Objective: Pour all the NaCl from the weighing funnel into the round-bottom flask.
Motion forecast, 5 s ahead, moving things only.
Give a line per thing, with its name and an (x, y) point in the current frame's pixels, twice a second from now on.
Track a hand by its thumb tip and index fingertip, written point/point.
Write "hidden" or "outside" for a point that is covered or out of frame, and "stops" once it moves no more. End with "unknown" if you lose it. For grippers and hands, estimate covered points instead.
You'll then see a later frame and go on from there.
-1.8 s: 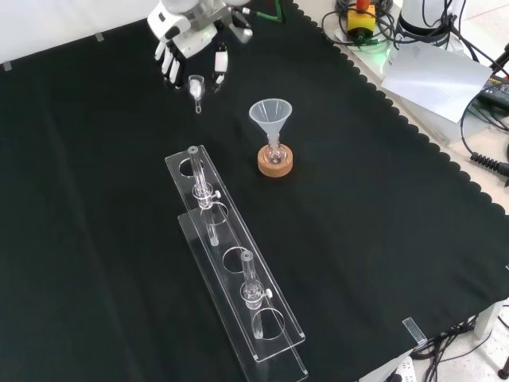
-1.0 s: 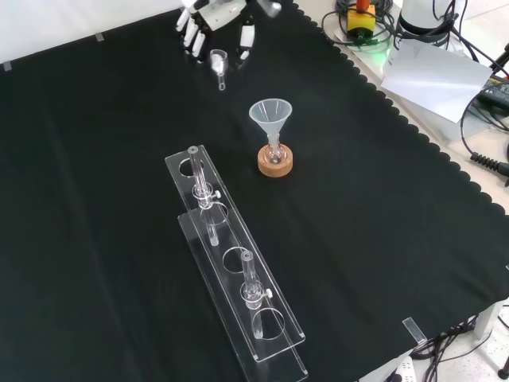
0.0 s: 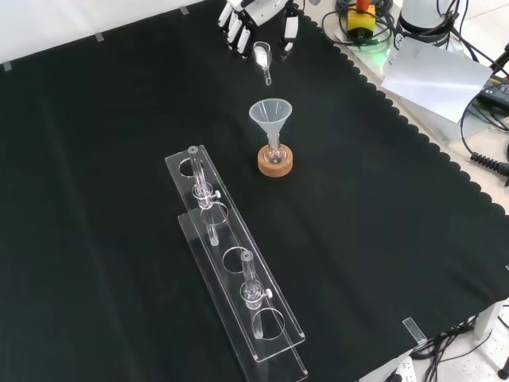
glass weighing funnel: (263, 60) (264, 69) (262, 71) (261, 72) (261, 73) (262, 75) (263, 77) (264, 80) stops
five-fingered robot hand: (283, 58)/(246, 56) (284, 66)/(247, 68) (282, 67)/(245, 70) (281, 68)/(245, 71) (281, 68)/(245, 73) (282, 69)/(246, 74) stops

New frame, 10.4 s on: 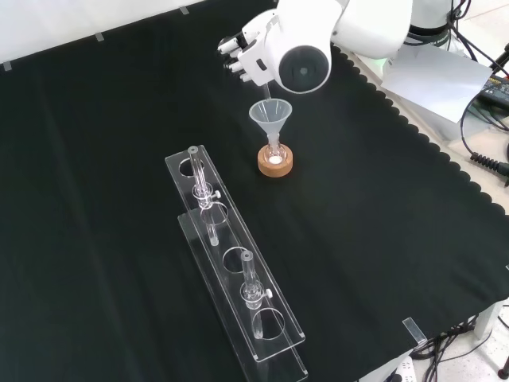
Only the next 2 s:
glass weighing funnel: (264, 78) (260, 74) (252, 65) (245, 55) (246, 59)
five-fingered robot hand: (282, 64)/(247, 68) (278, 61)/(244, 66) (272, 54)/(235, 59) (265, 47)/(228, 51) (267, 52)/(230, 57)

